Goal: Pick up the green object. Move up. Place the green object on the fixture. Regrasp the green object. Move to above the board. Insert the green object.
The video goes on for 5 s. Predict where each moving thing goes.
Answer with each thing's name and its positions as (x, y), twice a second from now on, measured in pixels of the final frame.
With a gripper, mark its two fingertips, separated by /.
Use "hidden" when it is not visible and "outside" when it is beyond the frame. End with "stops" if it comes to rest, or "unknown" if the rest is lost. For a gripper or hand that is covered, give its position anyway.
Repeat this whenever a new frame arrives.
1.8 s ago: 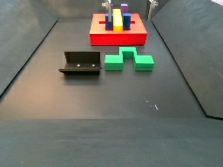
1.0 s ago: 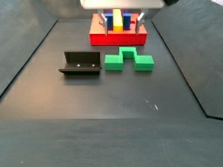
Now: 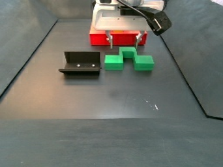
green arch-shaped block: (129, 60) (129, 60) (129, 60) (129, 60) (129, 60) (129, 60) (129, 60) (130, 60) (131, 59) (132, 59) (133, 51)
gripper: (111, 47)/(133, 47) (112, 48)/(134, 48) (112, 48)/(134, 48) (117, 48)/(138, 49) (117, 50)/(138, 50) (117, 51)/(139, 51) (118, 54)/(139, 54) (124, 53)/(133, 53) (124, 52)/(133, 52) (124, 53)/(133, 53) (124, 50)/(134, 50)

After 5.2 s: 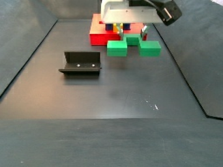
green arch-shaped block: (134, 46) (134, 47) (135, 47) (130, 44) (117, 40) (102, 38) (92, 41) (84, 45) (76, 49) (72, 54) (72, 56)
gripper: (125, 41)/(135, 41) (126, 41)/(136, 41) (126, 42)/(136, 42) (123, 36)/(133, 37) (109, 32)/(120, 33) (96, 26)/(108, 27) (83, 27)/(96, 28) (75, 26)/(89, 27) (70, 34)/(83, 35) (64, 39)/(76, 39) (66, 42)/(77, 43)

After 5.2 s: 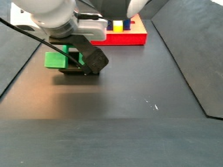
gripper: (67, 43)/(79, 43) (71, 43)/(83, 44) (65, 43)/(90, 45) (65, 30)/(93, 33) (64, 26)/(90, 31) (56, 19)/(82, 25) (48, 12)/(75, 19) (42, 13)/(71, 19) (45, 19)/(73, 23) (61, 25)/(87, 29) (61, 27)/(87, 32)

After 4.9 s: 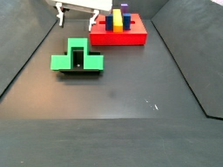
green arch-shaped block: (77, 58) (77, 58) (77, 58) (77, 58) (77, 58) (79, 58) (81, 57) (80, 56) (77, 55) (73, 38) (66, 5)
gripper: (62, 26)/(88, 31) (59, 28)/(86, 33) (58, 34)/(85, 34) (61, 41)/(87, 41) (67, 48)/(91, 48) (69, 49)/(92, 49) (76, 49)/(86, 49) (74, 48)/(85, 48) (72, 47)/(83, 47) (67, 28)/(79, 27) outside

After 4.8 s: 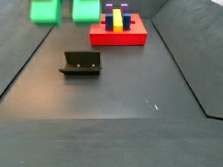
green arch-shaped block: (66, 5) hidden hidden hidden hidden hidden hidden (118, 2) (118, 6) (118, 7) (117, 13)
gripper: outside outside outside outside outside outside outside outside outside outside (111, 5)/(120, 5)

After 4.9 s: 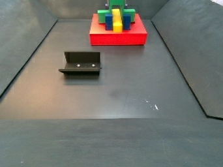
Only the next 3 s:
green arch-shaped block: (117, 13) (117, 13) (117, 14) (117, 14) (117, 17) (117, 20) (117, 22)
gripper: (111, 4)/(120, 4) (111, 6)/(120, 6) (111, 6)/(120, 6) (112, 6)/(120, 6) (112, 8)/(121, 8) (112, 16)/(120, 15) (112, 17)/(120, 16)

